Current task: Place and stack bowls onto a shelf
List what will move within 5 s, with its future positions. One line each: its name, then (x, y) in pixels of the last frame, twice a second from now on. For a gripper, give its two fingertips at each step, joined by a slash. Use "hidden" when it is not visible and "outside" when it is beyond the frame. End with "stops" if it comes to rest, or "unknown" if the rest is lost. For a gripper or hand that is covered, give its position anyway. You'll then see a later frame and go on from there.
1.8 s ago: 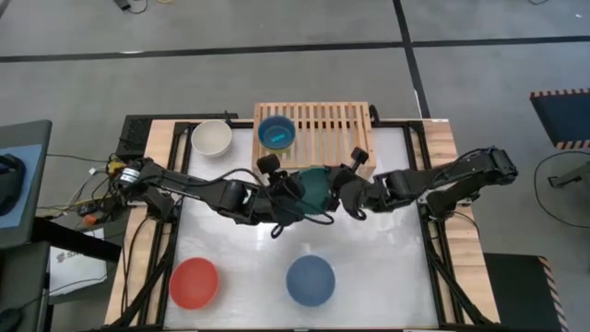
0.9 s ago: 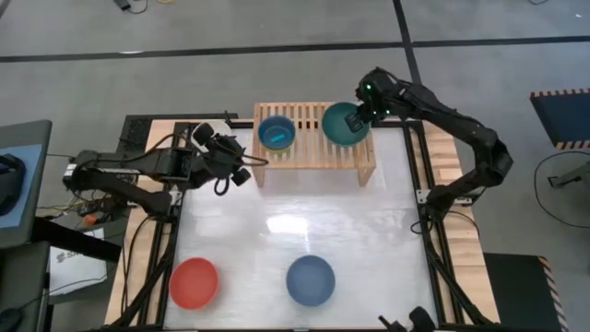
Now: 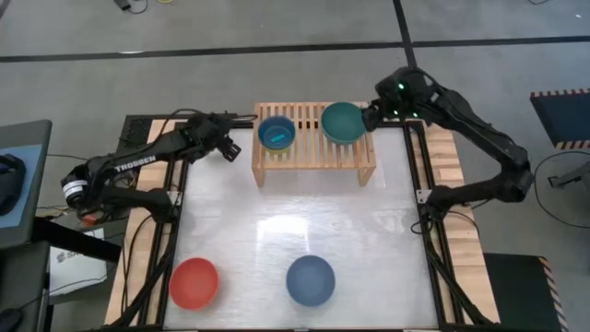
white bowl: hidden hidden (211, 138) (207, 130) (230, 136) (256, 144) (281, 153) (285, 160) (292, 162) (310, 148) (343, 114)
robot's left gripper: (220, 128)/(228, 135) (223, 142)/(230, 148) (226, 151)/(227, 152) (221, 150)/(221, 150) (229, 155)/(229, 155) (259, 157)/(259, 157) (280, 163)/(280, 163) (283, 174)/(283, 174) (282, 175)/(282, 175) (291, 172)/(287, 177) (259, 161)/(264, 178)
robot's right gripper: (360, 111)/(370, 104) (367, 131)/(376, 123) (369, 133)/(378, 125) (367, 133)/(377, 125) (349, 134)/(356, 124) (320, 153)/(325, 136) (299, 152)/(307, 136) (301, 145)/(307, 131) (308, 139)/(309, 136) (319, 126)/(319, 126) (370, 96)/(371, 96)

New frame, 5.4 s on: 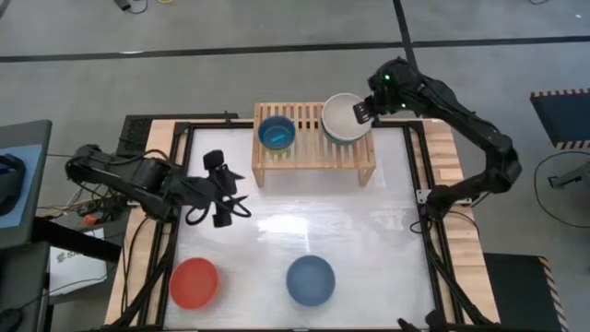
red bowl: (194, 283) (194, 283) (194, 283) (194, 283) (204, 272) (215, 261) (242, 232) (274, 199) (301, 171) (305, 164) (317, 143)
robot's left gripper: (246, 179)/(248, 196) (231, 206)/(231, 222) (218, 219)/(218, 233) (209, 235)/(207, 249) (200, 248)/(197, 262) (214, 243)/(214, 244) (257, 212)/(257, 212) (269, 174)/(269, 174) (281, 157)/(281, 157) (283, 155)/(283, 155) (288, 163)/(291, 166)
robot's right gripper: (361, 105)/(362, 104) (361, 103)/(370, 98) (362, 115)/(370, 111) (366, 110)/(373, 106) (366, 127)/(374, 122) (351, 155)/(358, 148) (334, 185)/(341, 176) (331, 200)/(340, 191) (325, 201)/(334, 191) (321, 174)/(332, 166) (334, 151)/(334, 151)

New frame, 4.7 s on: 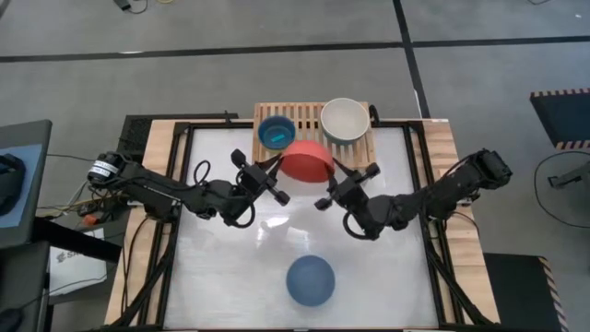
red bowl: (307, 161) (324, 131) (340, 108) (350, 101) (353, 111) (346, 115) stops
light blue bowl: (310, 280) (310, 280) (310, 280) (310, 280) (310, 280) (310, 280) (310, 280) (310, 280) (309, 279) (308, 276) (297, 270)
robot's left gripper: (285, 158)/(285, 158) (288, 161)/(296, 170) (272, 160)/(286, 175) (276, 170)/(287, 184) (291, 194)/(296, 210) (288, 218)/(288, 234) (289, 223)/(288, 240) (300, 251)/(296, 266) (302, 248)/(301, 257) (303, 255)/(302, 265) (298, 249)/(298, 250)
robot's right gripper: (325, 163)/(333, 157) (335, 140)/(335, 140) (379, 80)/(380, 80) (372, 84)/(372, 83) (368, 103)/(368, 103) (358, 109)/(361, 107) (355, 99)/(362, 95) (361, 113)/(367, 107) (361, 121)/(367, 114) (359, 122)/(366, 115) (357, 137)/(363, 129)

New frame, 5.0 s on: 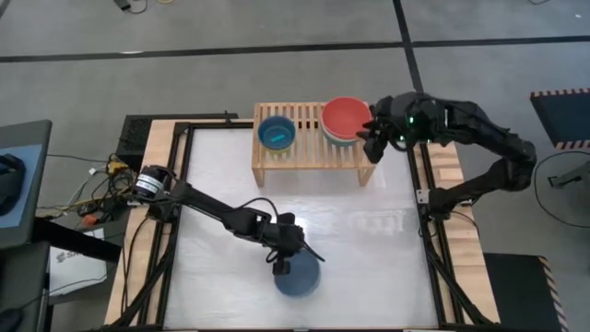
light blue bowl: (297, 272) (302, 242) (310, 222) (314, 214) (325, 206) (340, 143) (344, 112) stops
robot's left gripper: (298, 250)/(298, 251) (298, 221)/(298, 221) (303, 201)/(303, 201) (305, 197)/(305, 197) (311, 199)/(313, 204) (287, 192)/(292, 202) (284, 203)/(286, 213) (299, 215)/(299, 225) (299, 212)/(300, 220) (270, 205)/(271, 209) (245, 194)/(245, 199)
robot's right gripper: (357, 135)/(363, 127) (345, 197)/(350, 189) (326, 216)/(330, 206) (324, 205)/(328, 197) (335, 187)/(335, 186) (359, 118)/(359, 117) (363, 97)/(364, 97) (359, 102)/(366, 98) (367, 138)/(372, 130) (356, 192)/(357, 184) (354, 216)/(354, 215)

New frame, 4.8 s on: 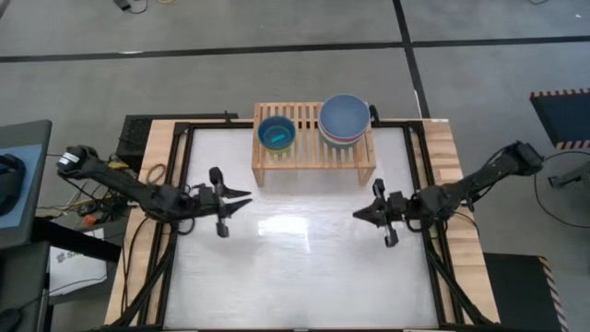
robot's left gripper: (252, 195)/(253, 199) (238, 180)/(240, 184) (221, 173)/(223, 178) (228, 184)/(228, 187) (223, 182)/(223, 184) (228, 187)/(228, 188) (231, 192)/(231, 192) stops
robot's right gripper: (353, 214)/(353, 213) (364, 194)/(364, 194) (373, 186)/(373, 186) (369, 194)/(369, 194) (375, 192)/(374, 192) (367, 192)/(367, 192) stops

